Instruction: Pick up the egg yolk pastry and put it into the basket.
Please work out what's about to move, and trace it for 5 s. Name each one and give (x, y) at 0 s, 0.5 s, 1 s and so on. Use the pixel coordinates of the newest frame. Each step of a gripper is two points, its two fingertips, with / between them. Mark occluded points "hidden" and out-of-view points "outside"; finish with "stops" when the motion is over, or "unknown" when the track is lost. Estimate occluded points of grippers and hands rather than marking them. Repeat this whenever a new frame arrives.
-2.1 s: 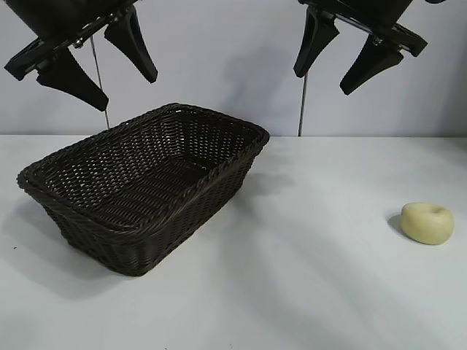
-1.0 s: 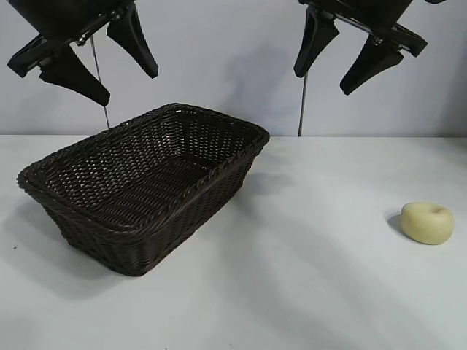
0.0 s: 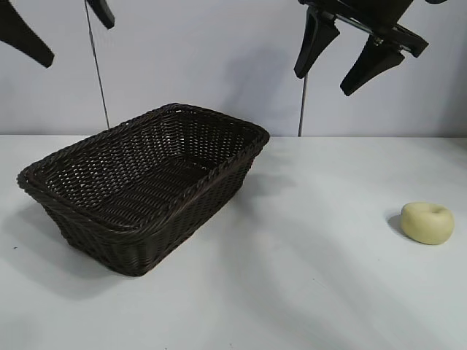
dark wicker basket: (144, 187) (144, 187) (144, 187) (144, 187) (144, 187) (144, 187) (147, 188) (166, 185) (182, 181) (187, 188) (192, 166)
left gripper: (49, 65)/(111, 27) (8, 174)/(79, 135) (10, 222)/(72, 173) (24, 210)/(77, 161) (38, 233)/(87, 187) (49, 245)/(84, 211) (69, 231)/(76, 216) (78, 222)/(87, 209) (78, 208)/(89, 198) (65, 192)/(81, 189) (69, 164)/(86, 161)

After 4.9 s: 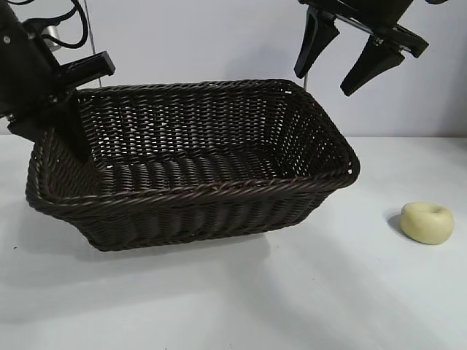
dark wicker basket: (192, 165) (190, 170) (190, 171) (209, 162) (207, 206) (207, 211) stops
left gripper: (69, 163)/(86, 161) (69, 165)/(85, 163) (69, 165)/(85, 163) (100, 159)/(115, 155) (103, 198)/(119, 196) (94, 197)/(137, 188) (85, 169)/(137, 153) (57, 103)/(112, 81) (79, 95)/(133, 64) (84, 91)/(137, 59) (88, 88)/(140, 55)
right gripper: (298, 77)/(345, 94) (298, 77)/(345, 94) (298, 77)/(345, 94) (298, 77)/(345, 94) (298, 77)/(345, 94) (298, 77)/(345, 94) (298, 77)/(345, 94) (298, 77)/(345, 94) (298, 77)/(345, 94) (308, 84)/(355, 99) (370, 109)/(421, 115)

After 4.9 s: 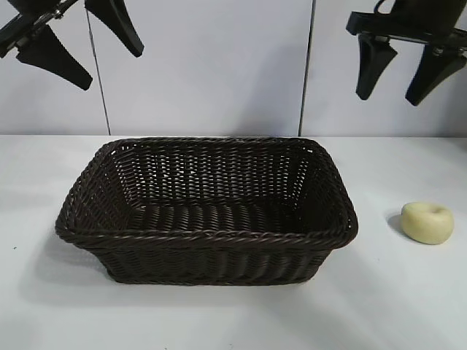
pale yellow egg yolk pastry: (427, 223) (427, 223) (427, 223) (428, 220) (431, 192) (410, 131) (368, 116) (295, 127) (247, 163) (227, 189) (225, 225)
right gripper: (362, 98)/(412, 104) (412, 166)/(465, 173) (408, 207)/(460, 214) (421, 222)/(446, 212) (426, 196)/(448, 185) (405, 135)/(429, 123) (363, 120)/(388, 108) (290, 133)/(316, 117) (244, 169)/(268, 153) (221, 186)/(248, 178) (205, 185)/(257, 184)

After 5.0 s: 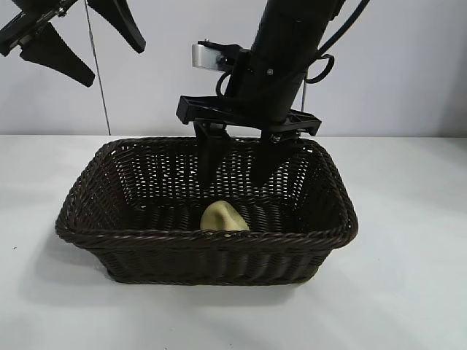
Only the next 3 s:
right gripper: (204, 187)/(257, 186) (211, 162)/(265, 161) (284, 103)/(337, 112) (323, 66)/(375, 81) stops

